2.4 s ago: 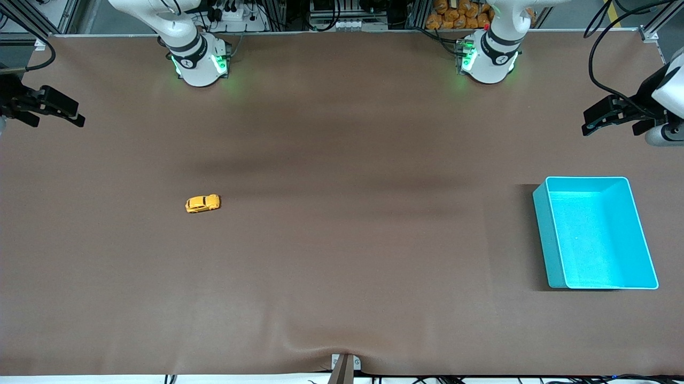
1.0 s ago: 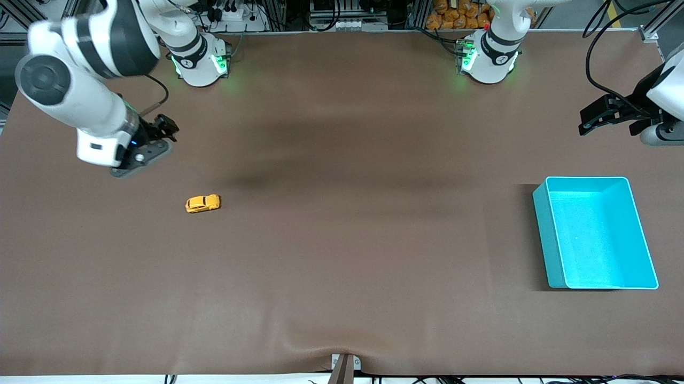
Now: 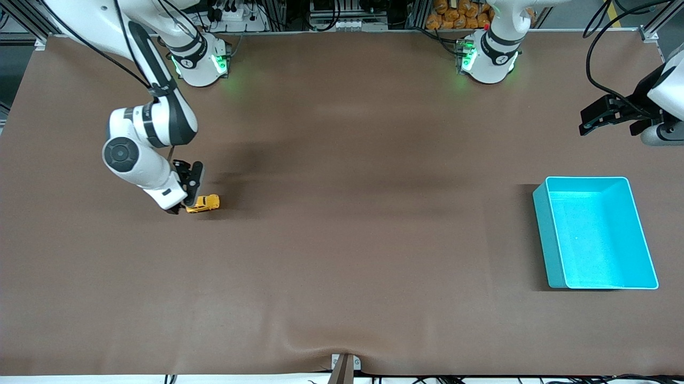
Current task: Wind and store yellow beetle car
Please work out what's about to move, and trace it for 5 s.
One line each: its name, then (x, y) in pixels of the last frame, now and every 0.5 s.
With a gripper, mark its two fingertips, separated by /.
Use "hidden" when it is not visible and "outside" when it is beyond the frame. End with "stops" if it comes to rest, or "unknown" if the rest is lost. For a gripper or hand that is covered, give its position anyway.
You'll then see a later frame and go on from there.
yellow beetle toy car: (203, 204) (203, 204) (203, 204) (203, 205) (202, 207) (199, 208) hidden hidden (171, 208) (157, 208) (140, 206)
robot's right gripper: (182, 206)/(189, 179) (196, 210)/(199, 184) (208, 209)/(210, 187) (208, 214)/(210, 192) (207, 214)/(209, 194) (205, 209)/(206, 198) (198, 211)/(199, 199) (190, 212)/(192, 200) (174, 213)/(176, 201) (159, 213)/(162, 202) (141, 210)/(144, 199)

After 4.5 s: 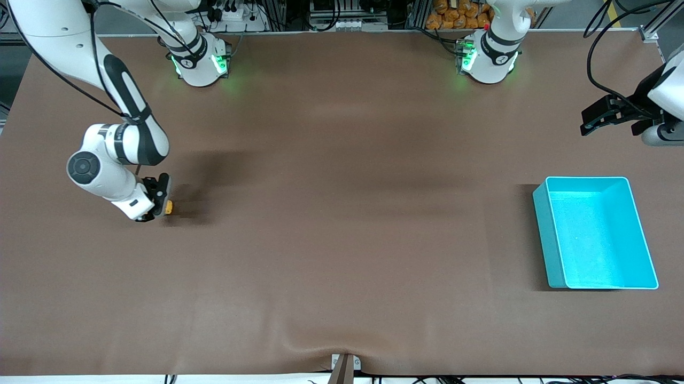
yellow beetle toy car: (156, 208) (139, 206) (128, 203) (126, 202) (180, 205) (271, 207) (336, 205) (363, 205) stops
robot's left gripper: (584, 132)/(631, 131) (584, 132)/(631, 131) (584, 132)/(631, 131) (584, 132)/(631, 131) (585, 132)/(632, 131) (585, 132)/(632, 131) (585, 132)/(632, 131) (585, 132)/(632, 131) (584, 132)/(631, 131) (578, 146)/(626, 145) (520, 199)/(561, 194)
robot's right gripper: (157, 213)/(160, 201) (139, 210)/(143, 199) (128, 208)/(132, 197) (119, 208)/(123, 194) (86, 217)/(95, 187) (88, 217)/(97, 188) (89, 216)/(97, 186) (91, 215)/(98, 185) (91, 216)/(101, 186) (88, 220)/(103, 189) (68, 202)/(94, 171)

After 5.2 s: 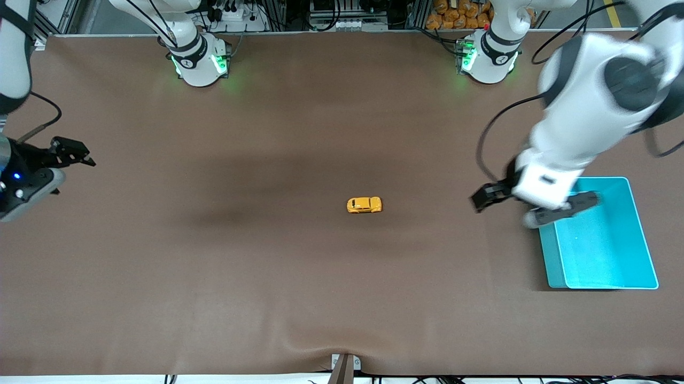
yellow beetle toy car: (364, 205) (364, 205) (364, 205) (364, 205) (364, 205) (364, 205) (362, 203) (412, 226) (505, 239) (595, 238) (606, 234)
robot's left gripper: (479, 209)/(515, 197) (415, 211)/(442, 191) (379, 220)/(396, 195) (364, 214)/(370, 188) (369, 215)/(371, 189) (364, 212)/(367, 187) (360, 208)/(363, 195) (398, 230)/(401, 217) (522, 250)/(525, 234) (595, 244)/(601, 229) (600, 238)/(611, 227)
robot's right gripper: (59, 189)/(92, 163) (54, 167)/(94, 152) (26, 171)/(64, 165) (34, 167)/(75, 164) (36, 157)/(79, 155) (21, 138)/(66, 137) (22, 138)/(67, 137) (25, 135)/(70, 134) (26, 135)/(71, 133) stops

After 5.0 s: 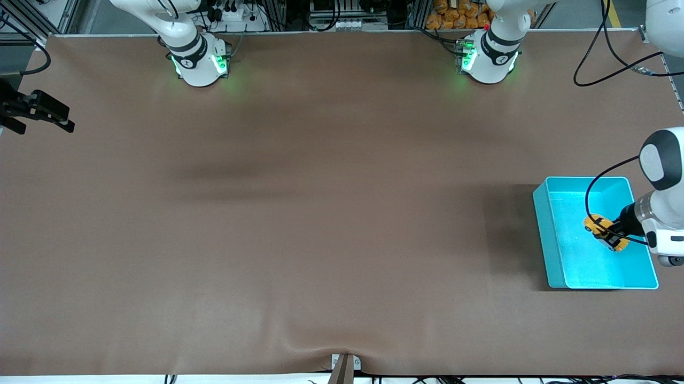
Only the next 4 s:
yellow beetle toy car: (606, 234) (605, 225) (594, 229) (583, 235) (577, 238) stops
robot's left gripper: (600, 238)/(611, 227) (598, 227)/(612, 222) (579, 231)/(593, 230) (572, 237)/(589, 235) (590, 236)/(622, 234) (589, 198)/(629, 196) (569, 145)/(614, 143) (571, 125)/(616, 124) (577, 116)/(624, 117)

